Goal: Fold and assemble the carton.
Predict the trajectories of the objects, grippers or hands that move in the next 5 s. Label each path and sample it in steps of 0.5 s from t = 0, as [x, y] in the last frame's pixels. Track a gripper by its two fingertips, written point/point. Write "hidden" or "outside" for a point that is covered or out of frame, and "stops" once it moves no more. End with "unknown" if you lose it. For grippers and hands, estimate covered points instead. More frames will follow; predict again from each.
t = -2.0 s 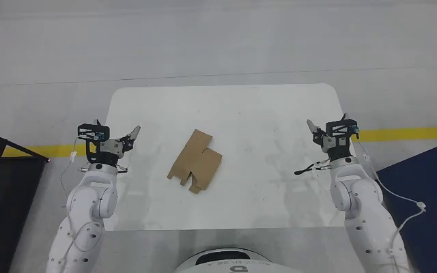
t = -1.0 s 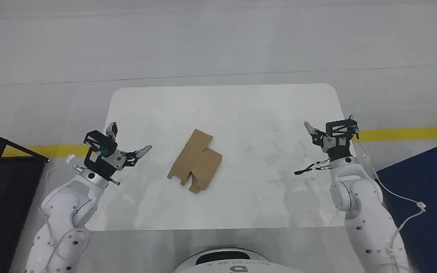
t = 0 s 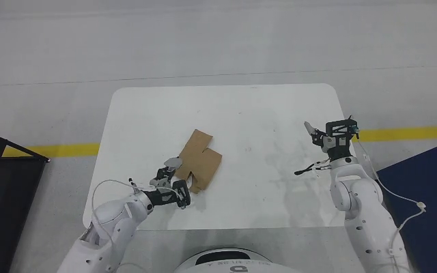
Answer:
brown cardboard carton: [196, 162] [196, 161] [198, 156] [198, 152] [188, 130] [195, 128] [198, 122] [198, 122] [216, 97] [235, 94] [256, 95]
robot's left gripper: [177, 156]/[187, 189] [189, 157]/[191, 181] [200, 160]/[198, 177] [201, 161]/[201, 161] [178, 135]/[178, 136] [180, 130]/[180, 131] [185, 125]/[185, 125] [185, 125]/[185, 125] [199, 102]/[199, 102] [215, 105]/[215, 105] [218, 109]/[219, 112]
robot's right gripper: [303, 123]/[347, 116] [303, 123]/[347, 116] [303, 123]/[347, 116] [303, 123]/[347, 116] [303, 123]/[347, 116] [277, 128]/[316, 115] [266, 127]/[303, 113] [266, 127]/[303, 113] [260, 109]/[263, 112] [256, 108]/[249, 112] [260, 109]/[260, 110]

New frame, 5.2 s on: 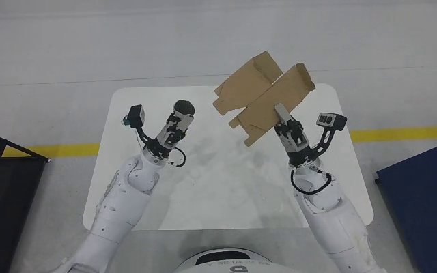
brown cardboard carton: [264, 96] [258, 87] [260, 73] [287, 57] [321, 43] [259, 94] [249, 104] [246, 108] [238, 118] [230, 129] [223, 124]
robot's left gripper: [189, 102]/[192, 117] [161, 102]/[166, 130] [161, 102]/[166, 130] [161, 102]/[166, 130] [161, 102]/[166, 130] [161, 102]/[166, 130] [161, 102]/[166, 130] [169, 100]/[163, 121] [206, 110]/[193, 115] [204, 110]/[198, 127] [206, 116]/[200, 137]
robot's right gripper: [277, 103]/[277, 103] [284, 99]/[284, 99] [269, 87]/[268, 87] [281, 76]/[281, 76] [304, 68]/[304, 68] [254, 107]/[254, 107] [264, 104]/[264, 104] [240, 132]/[240, 131] [241, 133]/[241, 133] [240, 128]/[240, 128] [236, 133]/[236, 133]

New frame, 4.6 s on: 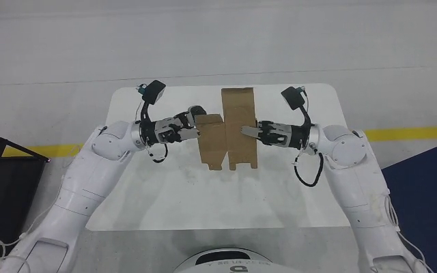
brown cardboard carton: [229, 131] [222, 122] [215, 113] [209, 104] [209, 97] [208, 89] [208, 83] [215, 84] [214, 89] [210, 106] [210, 114]
robot's left gripper: [206, 113]/[198, 135] [209, 117]/[204, 134] [212, 123]/[212, 124] [192, 96]/[192, 96] [204, 94]/[204, 95] [202, 89]/[202, 90] [192, 84]/[192, 84] [200, 84]/[200, 84] [198, 86]/[198, 86] [200, 104]/[179, 103] [208, 115]/[196, 113]
robot's right gripper: [240, 129]/[240, 128] [235, 135]/[235, 135] [235, 136]/[235, 136] [251, 129]/[251, 112] [240, 133]/[254, 100] [225, 150]/[232, 108] [244, 111]/[266, 77] [238, 97]/[247, 84] [243, 99]/[243, 99] [244, 103]/[244, 103] [242, 106]/[242, 106]

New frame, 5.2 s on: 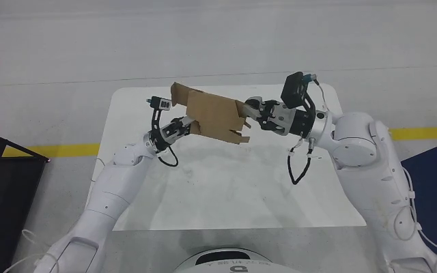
robot's left gripper: [206, 115]/[198, 114] [202, 115]/[202, 115] [198, 104]/[198, 104] [192, 93]/[191, 93] [200, 96]/[200, 97] [185, 87]/[184, 87] [199, 94]/[198, 94] [202, 96]/[202, 96] [201, 94]/[201, 94] [201, 94]/[201, 94] [207, 93]/[206, 93]
robot's right gripper: [240, 108]/[241, 107] [240, 111]/[240, 110] [226, 136]/[227, 128] [234, 139]/[246, 97] [241, 109]/[266, 73] [238, 106]/[265, 68] [247, 118]/[275, 85] [230, 126]/[254, 86] [224, 118]/[250, 77] [248, 122]/[275, 78] [226, 135]/[246, 85]

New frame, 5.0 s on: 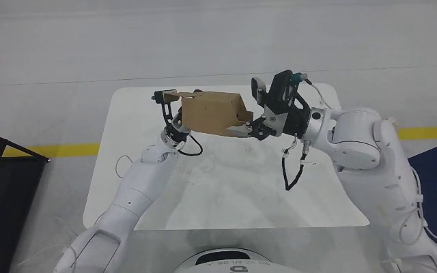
brown cardboard carton: [214, 113] [218, 114] [214, 113] [218, 122] [214, 124] [216, 120] [213, 118] [218, 119] [214, 119] [209, 119] [208, 118]
robot's left gripper: [207, 93]/[206, 93] [211, 92]/[210, 92] [212, 91]/[212, 91] [220, 97]/[220, 97] [218, 95]/[218, 95] [212, 92]/[211, 92] [216, 93]/[215, 93] [213, 93]/[213, 93] stops
robot's right gripper: [226, 135]/[246, 85] [240, 131]/[257, 79] [228, 144]/[235, 84] [235, 154]/[231, 94] [227, 139]/[226, 97] [265, 122]/[267, 76] [241, 138]/[247, 90] [227, 132]/[236, 92] [249, 128]/[265, 74] [238, 144]/[251, 83] [228, 146]/[238, 84]

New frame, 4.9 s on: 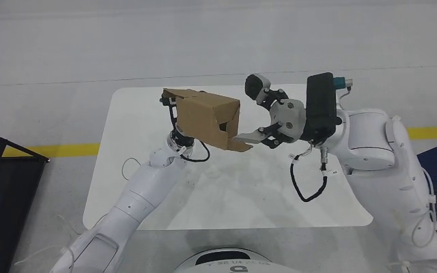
brown cardboard carton: [208, 118] [207, 118] [199, 117] [199, 117] [191, 115] [191, 110] [191, 112] [190, 115] [196, 115] [201, 116] [205, 115]
robot's left gripper: [211, 94]/[210, 94] [214, 94]/[214, 94] [208, 92]/[207, 92] [204, 92]/[204, 92] [203, 103]/[202, 103] [201, 99]/[200, 99] [204, 99]/[203, 99] [198, 100]/[198, 100] [194, 101]/[194, 100] [218, 106]/[217, 105] [225, 107]/[224, 106]
robot's right gripper: [234, 144]/[244, 82] [216, 137]/[225, 85] [202, 135]/[216, 83] [212, 125]/[229, 66] [218, 124]/[234, 66] [201, 142]/[204, 109] [189, 143]/[189, 119] [191, 139]/[192, 112] [191, 143]/[198, 93] [179, 164]/[183, 95] [171, 135]/[171, 127]

